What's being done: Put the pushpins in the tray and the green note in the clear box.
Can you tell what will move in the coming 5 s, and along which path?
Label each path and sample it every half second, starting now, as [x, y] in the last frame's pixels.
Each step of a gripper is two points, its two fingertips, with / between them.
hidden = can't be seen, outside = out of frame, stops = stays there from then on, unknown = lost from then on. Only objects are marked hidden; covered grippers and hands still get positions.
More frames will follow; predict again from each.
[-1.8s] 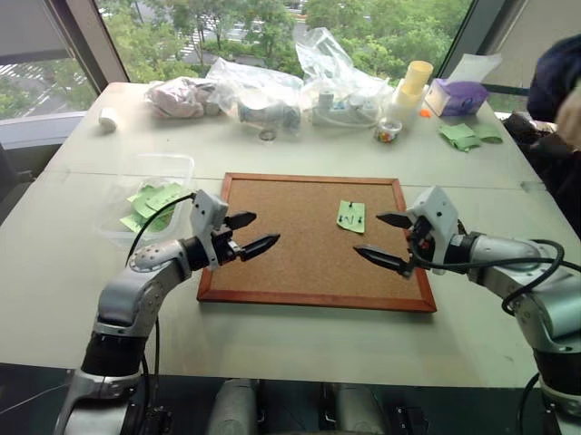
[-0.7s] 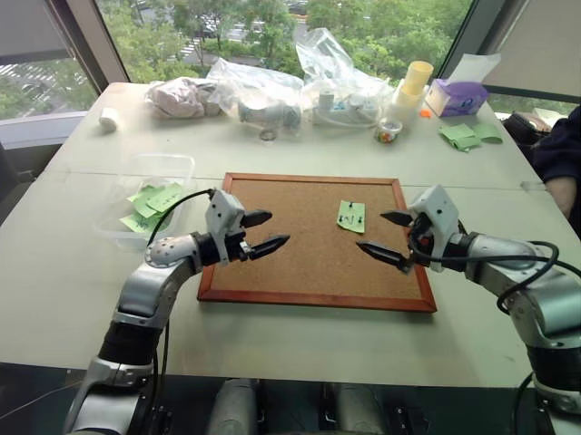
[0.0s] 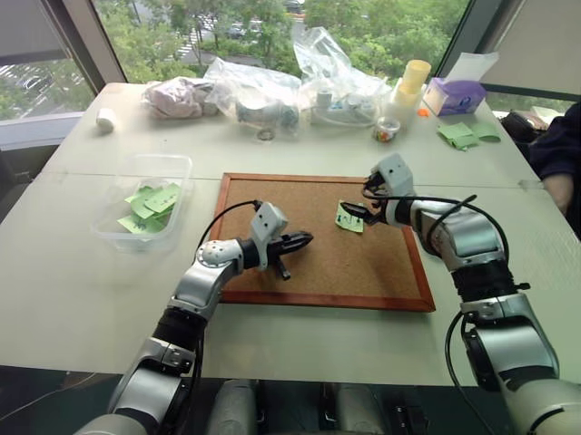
dark pushpin: hidden [345, 204] [349, 201] [404, 214] hidden hidden hidden hidden hidden [428, 236] hidden
dark pushpin: [359, 220] hidden [357, 220] [356, 220] [355, 220] [355, 220] [355, 220] [353, 221] [385, 215] [421, 216] [426, 228]
right gripper: [365, 188]/[340, 203] [351, 198]/[342, 204] [350, 198]/[347, 201] [405, 211]/[403, 214] [441, 218]/[427, 227] [416, 207]/[394, 218] [377, 208]/[353, 219] [356, 216]/[344, 223] [385, 211]/[382, 213] [426, 209]/[416, 214] [429, 210]/[406, 218]

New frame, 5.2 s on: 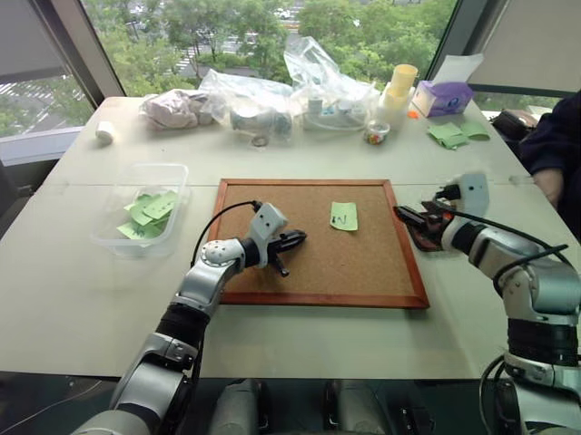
green paper note: [344, 217] [342, 217] [341, 217] [348, 191] [345, 205] [345, 206] [339, 215] [329, 208] [327, 206] [317, 198] [279, 162]
dark pushpin: hidden [427, 225] [427, 225] hidden hidden hidden hidden [439, 229] stops
dark pushpin: [333, 219] [331, 219] [330, 219] [338, 199] [336, 217] [331, 220] [334, 217] [442, 208] [448, 236] [441, 237] [438, 235]
left gripper: [304, 233]/[307, 236] [302, 232]/[305, 235] [301, 232]/[304, 235] [301, 232]/[304, 235] [289, 198]/[314, 209] [333, 198]/[342, 202] [334, 201]/[338, 203] [320, 193]/[325, 195] [320, 189]/[324, 191] [310, 182]/[315, 184] [269, 146]/[274, 148]
right gripper: [421, 202]/[394, 208] [352, 209]/[329, 220] [330, 217]/[327, 218] [338, 197]/[334, 198] [336, 214]/[332, 217] [331, 217]/[327, 220] [335, 215]/[332, 217] [444, 206]/[440, 208] [450, 233]/[447, 236] [454, 223]/[432, 233] [439, 197]/[415, 208]

